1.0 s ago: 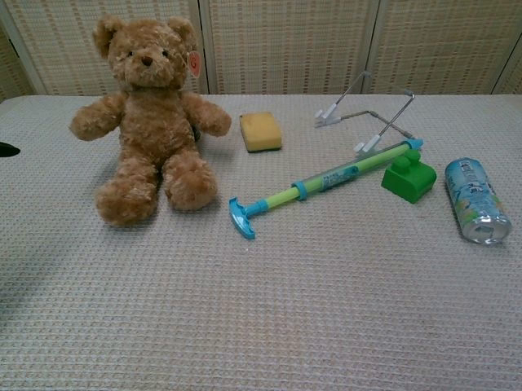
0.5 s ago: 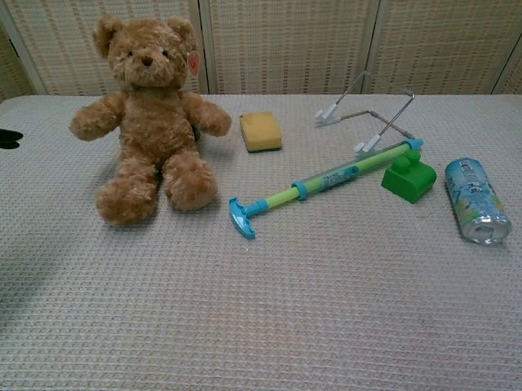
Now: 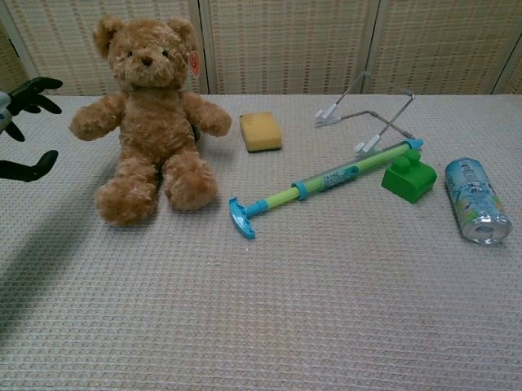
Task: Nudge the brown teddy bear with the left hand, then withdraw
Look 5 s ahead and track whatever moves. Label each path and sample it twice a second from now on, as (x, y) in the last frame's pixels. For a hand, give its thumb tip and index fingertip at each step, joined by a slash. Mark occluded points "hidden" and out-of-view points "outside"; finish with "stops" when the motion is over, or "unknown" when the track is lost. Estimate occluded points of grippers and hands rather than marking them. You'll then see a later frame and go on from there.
brown teddy bear: (153, 121) (153, 121) (153, 121) (154, 122) (151, 123) (157, 124) (154, 124) (157, 123) (164, 123) stops
left robot hand: (55, 152)/(62, 83) (109, 145)/(110, 85) (116, 143)/(113, 83) (127, 147)/(125, 90) (117, 141)/(114, 86) (121, 137)/(125, 92) (120, 152)/(124, 102) (117, 132)/(127, 99) (124, 129)/(135, 99) (130, 136)/(141, 111) (129, 137)/(140, 115)

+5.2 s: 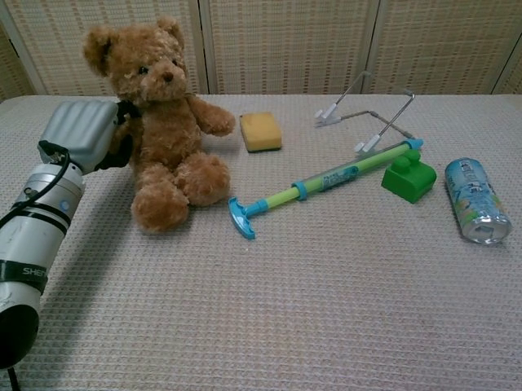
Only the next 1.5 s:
left robot hand: (128, 137)/(139, 115) (134, 151)/(143, 122) (111, 163)/(121, 103) (38, 175)/(52, 103)

